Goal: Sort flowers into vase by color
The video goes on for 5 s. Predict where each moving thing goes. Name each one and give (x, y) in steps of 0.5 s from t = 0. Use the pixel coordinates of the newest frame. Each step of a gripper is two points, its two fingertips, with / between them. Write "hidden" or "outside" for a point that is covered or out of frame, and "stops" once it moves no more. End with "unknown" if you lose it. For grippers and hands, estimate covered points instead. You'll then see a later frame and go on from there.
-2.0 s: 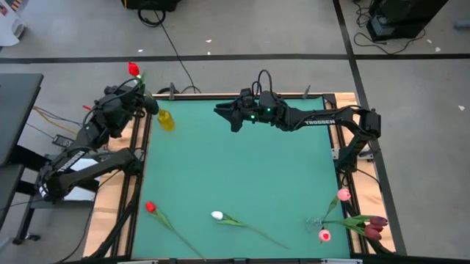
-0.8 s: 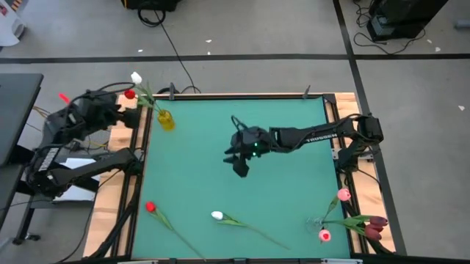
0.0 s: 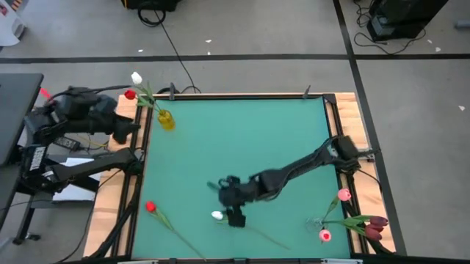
white tulip: (245, 227) (245, 227) (238, 213) (225, 187) (204, 148) (189, 112) (192, 94) (193, 85) (182, 84) (159, 90) (148, 89)
robot's left gripper: (134, 121)/(142, 126) (134, 120)/(134, 128) (145, 122)/(145, 130) (145, 121)/(146, 128) (146, 113)/(147, 122) (161, 94)/(164, 102) (188, 85)/(194, 93) (196, 80)/(196, 80) (174, 74)/(175, 75) (162, 84)/(162, 84) (144, 79)/(144, 80)
robot's right gripper: (221, 212)/(221, 199) (238, 235)/(240, 223) (244, 224)/(245, 221) (223, 193)/(224, 192) (191, 141)/(191, 140) (186, 117)/(186, 117) (190, 97)/(190, 96) (193, 88)/(193, 88) (198, 89)/(198, 84) (199, 94)/(200, 89) (200, 88)/(203, 83)

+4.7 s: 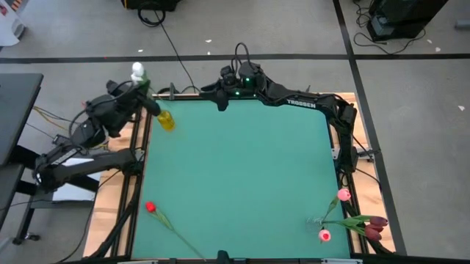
white tulip: (149, 89) (147, 89) (146, 90) (146, 90) (146, 89) (149, 91) (151, 102) (152, 110) stops
robot's left gripper: (150, 80)/(150, 80) (142, 81)/(143, 81) (142, 80)/(143, 80) (144, 84)/(145, 84) (138, 76)/(139, 76) (147, 84)/(147, 85) (145, 91)/(150, 92) (135, 105)/(149, 107) (139, 124)/(152, 124) (147, 151)/(160, 149) (158, 191)/(172, 188)
robot's right gripper: (199, 94)/(201, 89) (201, 84)/(204, 80) (201, 84)/(204, 80) (200, 88)/(203, 83) (200, 87)/(203, 83) (200, 86)/(204, 81) (200, 89)/(204, 84) (198, 106)/(202, 100) (202, 127)/(206, 121) (204, 131)/(208, 125) (208, 133)/(213, 126)

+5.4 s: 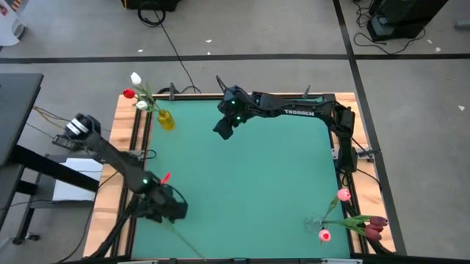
red tulip: (172, 228) (174, 228) (177, 228) (183, 212) (189, 196) (181, 162) (162, 117) (148, 81) stops
robot's left gripper: (162, 222)/(174, 222) (167, 231)/(179, 231) (171, 228)/(180, 228) (178, 220)/(181, 221) (186, 208)/(187, 208) (194, 154)/(194, 154) (174, 105)/(174, 105) (145, 79)/(145, 79) (149, 82)/(149, 82) stops
robot's right gripper: (213, 131)/(218, 125) (215, 132)/(220, 126) (215, 134)/(220, 127) (215, 134)/(219, 128) (215, 136)/(219, 130) (215, 140)/(219, 134) (215, 141)/(219, 135) (214, 136)/(219, 131) (213, 132)/(217, 127) stops

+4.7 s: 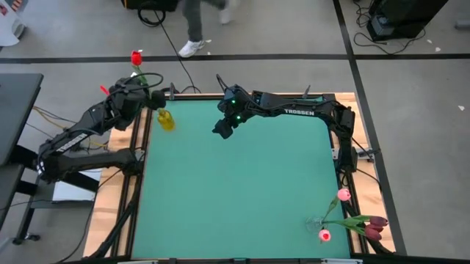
red tulip: (148, 83) (147, 83) (149, 86) (156, 99) (160, 105) (162, 108) stops
robot's left gripper: (146, 84)/(147, 84) (146, 84)/(146, 84) (149, 87)/(149, 87) (152, 97)/(157, 98) (136, 93)/(149, 97) (141, 78)/(150, 85) (196, 94)/(196, 96) (218, 132)/(218, 132) (198, 146)/(198, 146) (192, 149)/(192, 149) (177, 145)/(177, 145)
robot's right gripper: (213, 132)/(217, 127) (213, 132)/(217, 127) (212, 131)/(217, 126) (213, 130)/(217, 125) (210, 127)/(215, 123) (211, 119)/(214, 114) (239, 98)/(239, 97) (257, 131)/(257, 130) (274, 135)/(274, 135) (279, 138)/(279, 138) (289, 133)/(289, 133)

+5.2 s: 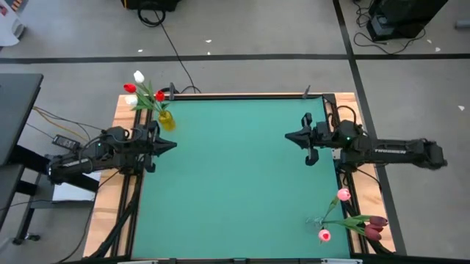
robot's left gripper: (177, 145)/(177, 145) (171, 142)/(171, 142) (172, 142)/(172, 142) (180, 146)/(180, 146) (184, 148)/(184, 149) stops
robot's right gripper: (285, 136)/(285, 136) (290, 146)/(290, 146) (297, 146)/(297, 146) (296, 152)/(296, 152) stops

